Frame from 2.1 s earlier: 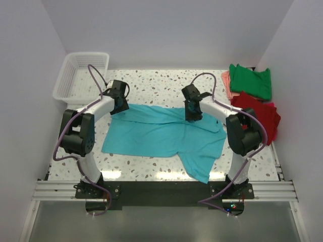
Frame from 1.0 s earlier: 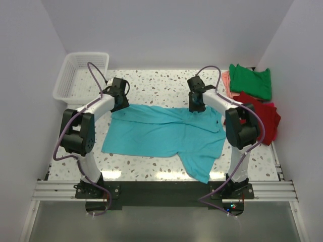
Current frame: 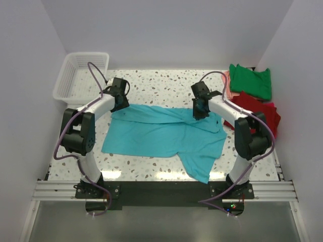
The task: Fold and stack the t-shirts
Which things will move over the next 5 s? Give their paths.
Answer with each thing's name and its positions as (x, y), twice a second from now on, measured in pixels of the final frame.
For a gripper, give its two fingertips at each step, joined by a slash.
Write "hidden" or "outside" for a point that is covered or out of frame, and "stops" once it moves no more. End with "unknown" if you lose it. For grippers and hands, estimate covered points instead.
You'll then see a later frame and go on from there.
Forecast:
robot's right gripper: (197, 119)/(197, 119) (189, 139)/(190, 139) (193, 134)/(194, 134) (204, 118)/(204, 118) (208, 109)/(211, 109) (207, 107)/(211, 108) (212, 109)/(212, 109) (221, 114)/(221, 114) (225, 113)/(225, 113) (224, 101)/(229, 103) (212, 108)/(218, 110)

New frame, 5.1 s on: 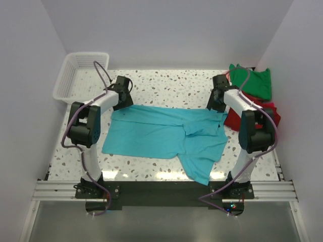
turquoise t-shirt: (168, 138) (169, 133) (169, 125) (170, 118) stops
robot's left gripper: (119, 108)/(129, 105) (120, 106)/(130, 103) (121, 98)/(131, 95) (122, 95)/(132, 92) (122, 93)/(132, 90) (122, 98)/(132, 95) (122, 98)/(132, 95) (122, 99)/(132, 96) (122, 101)/(132, 98) stops
robot's right gripper: (211, 110)/(217, 112) (207, 109)/(213, 111) (204, 94)/(210, 95) (204, 87)/(210, 88) (208, 83)/(215, 84) (207, 99)/(213, 100) (209, 107)/(212, 108) (211, 114)/(214, 115) (212, 114)/(212, 114) (211, 119)/(211, 119) (209, 129)/(214, 130)

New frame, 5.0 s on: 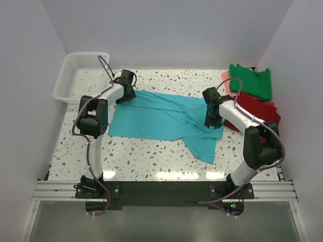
turquoise t-shirt: (170, 120) (169, 120) (169, 117) (169, 112) stops
robot's left gripper: (120, 102)/(130, 99) (119, 102)/(129, 99) (116, 102)/(126, 99) (118, 97)/(127, 93) (117, 93)/(127, 90) (112, 88)/(123, 84) (106, 124)/(116, 119) (104, 132)/(114, 127) (106, 129)/(113, 125) (110, 125)/(110, 125) (109, 125)/(109, 125)
robot's right gripper: (210, 127)/(214, 128) (207, 109)/(210, 110) (208, 100)/(211, 101) (204, 91)/(208, 92) (204, 85)/(209, 87) (210, 72)/(217, 74) (205, 100)/(213, 101) (201, 114)/(209, 115) (201, 114)/(209, 115) (204, 122)/(211, 124) (207, 140)/(215, 142)

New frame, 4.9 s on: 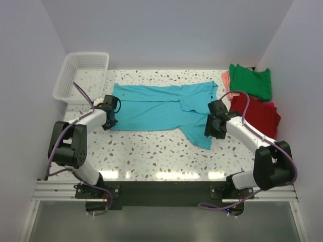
turquoise t-shirt: (168, 111) (168, 111) (168, 112) (168, 113) (167, 117) (167, 116) (167, 113) stops
robot's left gripper: (109, 127)/(109, 127) (109, 125)/(109, 125) (109, 125)/(109, 125) (106, 123)/(106, 123) (104, 128)/(104, 128) (107, 118)/(107, 118) (111, 111)/(111, 111) (112, 105)/(113, 105) (107, 105)/(116, 101) (108, 101)/(118, 96) (111, 111)/(121, 106)
robot's right gripper: (207, 136)/(216, 138) (206, 146)/(212, 148) (206, 147)/(206, 147) (214, 145)/(214, 145) (222, 145)/(222, 145) (218, 126)/(218, 126) (223, 113)/(223, 113) (218, 109)/(219, 109) (214, 101)/(220, 103) (202, 113)/(207, 114) (194, 119)/(198, 119)

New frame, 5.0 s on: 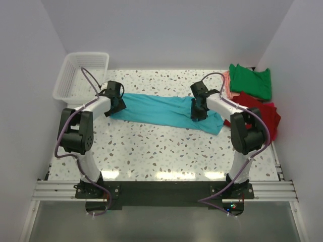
robot's left gripper: (111, 114)/(121, 109) (108, 120)/(118, 115) (108, 121)/(117, 116) (107, 122)/(117, 117) (107, 122)/(117, 117) (106, 124)/(116, 119) (103, 121)/(115, 116) (103, 118)/(115, 113) (104, 119)/(116, 113) stops
robot's right gripper: (194, 120)/(198, 120) (194, 121)/(196, 121) (193, 112)/(193, 112) (190, 100)/(190, 100) (192, 106)/(196, 106) (190, 111)/(194, 111) (190, 114)/(192, 114) (190, 111)/(190, 111) (186, 101)/(186, 101) (191, 98)/(195, 98) (196, 107)/(197, 107)

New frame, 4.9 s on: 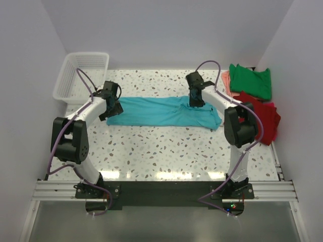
robot's right gripper: (195, 106)/(197, 106) (198, 111)/(198, 111) (200, 110)/(201, 110) (198, 103)/(201, 103) (196, 97)/(200, 97) (194, 90)/(196, 91) (196, 89)/(200, 89) (192, 103)/(195, 103) (188, 104)/(192, 104) (188, 99)/(191, 99) (195, 96)/(200, 96)

